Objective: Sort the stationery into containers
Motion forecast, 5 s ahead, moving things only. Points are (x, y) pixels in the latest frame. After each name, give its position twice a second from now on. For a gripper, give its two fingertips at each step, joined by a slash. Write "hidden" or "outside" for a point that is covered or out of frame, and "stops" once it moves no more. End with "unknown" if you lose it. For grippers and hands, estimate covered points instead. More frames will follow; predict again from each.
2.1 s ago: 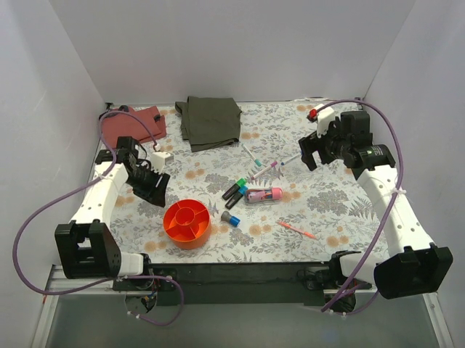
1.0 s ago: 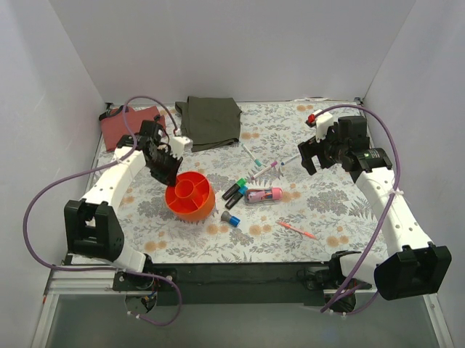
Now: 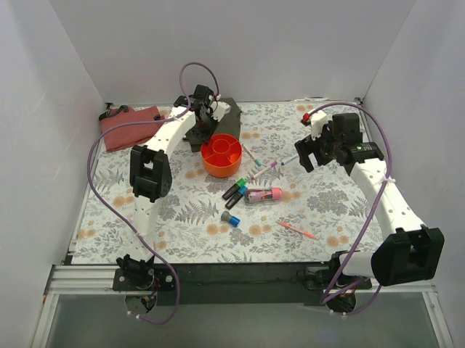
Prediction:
robot's left gripper: (206, 144)/(208, 145) (200, 140)/(213, 147) (231, 107)/(247, 124) (256, 149)/(267, 168) (263, 160)/(271, 180) (267, 160)/(274, 177) (265, 149)/(272, 162) (263, 148)/(270, 159) (267, 153)/(273, 161) (269, 156)/(274, 164) (270, 162)/(274, 168)
robot's right gripper: (301, 162)/(321, 148) (299, 163)/(318, 149) (314, 158)/(336, 151) (332, 161)/(353, 160) (334, 164)/(354, 162) (333, 168)/(352, 165) (332, 169)/(352, 167) (333, 170)/(352, 168) (332, 172)/(351, 170) stops

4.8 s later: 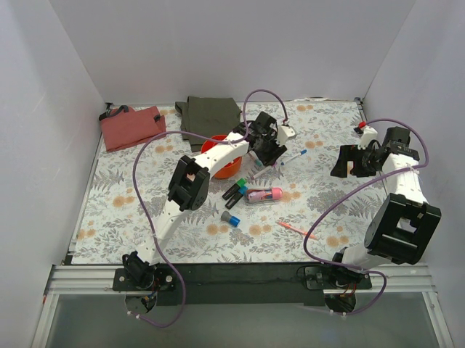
white marker with pink cap: (264, 170) (262, 167) (262, 162) (239, 137) (219, 117) (195, 114) (202, 123) (211, 133) (209, 146) stops
robot's left gripper: (269, 158)/(274, 165) (273, 164)/(273, 165) (272, 157)/(273, 159) (242, 99)/(245, 101) (215, 105)/(218, 106) (190, 105)/(193, 104) (202, 114)/(205, 114) (211, 123)/(214, 123) (203, 122)/(216, 122) (222, 69)/(240, 84) (263, 128)/(268, 147)
robot's right gripper: (332, 173)/(350, 172) (332, 176)/(351, 175) (335, 170)/(353, 169) (339, 166)/(359, 164) (336, 173)/(357, 171) (334, 181)/(355, 180) (333, 182)/(353, 181) (333, 183)/(353, 182) (332, 179)/(352, 178) (316, 158)/(331, 152) (314, 155)/(327, 149)

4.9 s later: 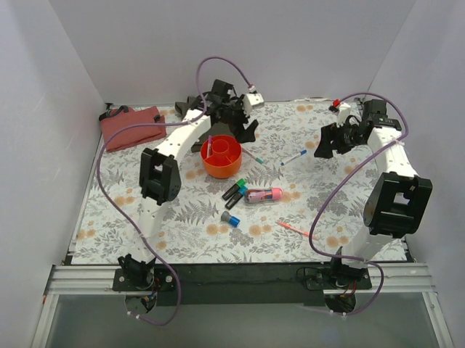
robot's left gripper: (249, 122)/(256, 140) (269, 135)/(270, 152) (268, 143)/(264, 158) (267, 156)/(262, 168) (265, 157)/(261, 168) (265, 158)/(261, 169) (264, 161)/(261, 168) (262, 165)/(261, 168) (268, 155)/(266, 164) (264, 153)/(263, 162) (262, 152)/(262, 162)
robot's right gripper: (315, 154)/(329, 148) (313, 157)/(324, 151) (311, 156)/(322, 150) (311, 157)/(321, 152) (312, 157)/(321, 153) (313, 158)/(320, 155) stops

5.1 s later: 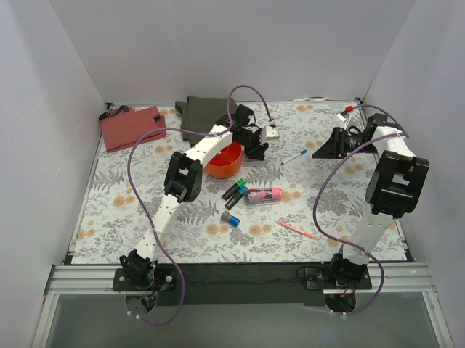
white marker with teal cap: hidden hidden hidden hidden (225, 75) (207, 115) (201, 133) (204, 138) (206, 144) stops
robot's left gripper: (263, 156)/(264, 161) (265, 158)/(265, 161) (270, 153)/(270, 156) (285, 114)/(287, 117) (222, 52)/(227, 55) (201, 101)/(205, 101) (198, 115)/(202, 115) (203, 120)/(206, 120) (204, 122)/(210, 122) (195, 114)/(209, 115) (166, 103)/(168, 103)
robot's right gripper: (312, 155)/(316, 156) (313, 152)/(316, 153) (318, 148)/(321, 148) (320, 155)/(325, 152) (323, 163)/(329, 160) (323, 168)/(329, 166) (322, 170)/(329, 169) (322, 170)/(330, 169) (321, 171)/(329, 170) (318, 161)/(326, 163) (286, 143)/(286, 143)

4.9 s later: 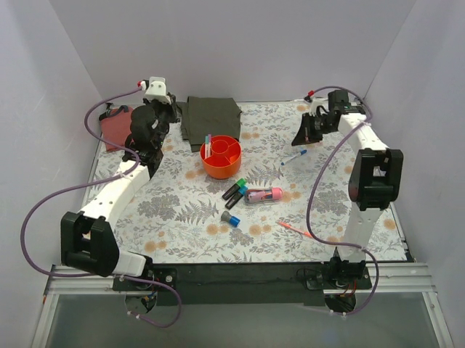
white marker with blue cap: (294, 157) (294, 158) (294, 158) (295, 158) (295, 159) (295, 159) (295, 159) (297, 158) (288, 138) (246, 126) (204, 126)
robot's left gripper: (173, 96)/(175, 96) (159, 110)/(161, 110) (160, 111)/(162, 111) (162, 116)/(164, 116) (163, 117)/(165, 118) (157, 119)/(177, 123) (157, 122)/(177, 127) (157, 125)/(177, 129) (158, 125)/(177, 130) (157, 120)/(177, 124) (158, 124)/(177, 128)
robot's right gripper: (293, 144)/(293, 144) (285, 149)/(285, 149) (285, 153)/(285, 153) (287, 161)/(287, 161) (287, 161)/(292, 160) (290, 144)/(299, 141) (290, 151)/(297, 149) (290, 150)/(295, 148) (292, 149)/(292, 149) (270, 113)/(270, 113) (218, 112)/(218, 112)

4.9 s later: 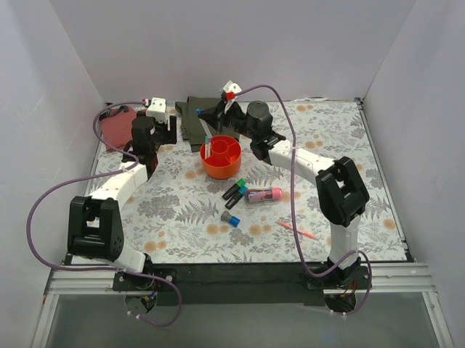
white marker with blue cap: (205, 125) (200, 130) (202, 136) (203, 141) (204, 143) hidden hidden hidden (204, 143) stops
robot's left gripper: (153, 125)/(173, 127) (140, 132)/(160, 132) (141, 132)/(160, 131) (142, 134)/(161, 134) (149, 121)/(169, 123) (219, 146)/(232, 161) (231, 169)/(241, 184) (234, 174)/(244, 189) (240, 176)/(247, 187) stops
robot's right gripper: (201, 112)/(201, 112) (195, 117)/(195, 117) (197, 123)/(197, 123) (196, 132)/(199, 129) (202, 124)/(212, 114) (267, 138)/(275, 131) (276, 163)/(283, 154) (284, 163)/(293, 155) (285, 168)/(294, 160) stops

